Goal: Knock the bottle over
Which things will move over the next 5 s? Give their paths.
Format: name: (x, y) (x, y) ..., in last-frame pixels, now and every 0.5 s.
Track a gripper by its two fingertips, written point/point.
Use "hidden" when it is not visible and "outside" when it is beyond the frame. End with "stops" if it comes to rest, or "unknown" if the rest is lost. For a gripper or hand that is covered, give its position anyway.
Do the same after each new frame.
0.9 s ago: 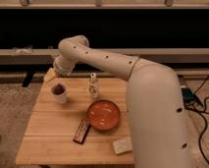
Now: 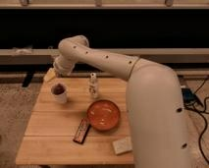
small white bottle: (94, 86) (94, 86) (94, 86) (94, 86) (94, 86) (94, 86) (94, 86) (94, 86) (93, 86) (91, 87) (87, 90)
robot's right gripper: (45, 83)/(65, 75) (45, 83)/(65, 75) (45, 83)/(65, 75) (45, 83)/(65, 75) (49, 80)/(68, 72) (66, 74)/(84, 67) (75, 75)/(92, 68) (79, 77)/(96, 70) (77, 82)/(95, 75) (67, 83)/(85, 75) (61, 81)/(79, 73)

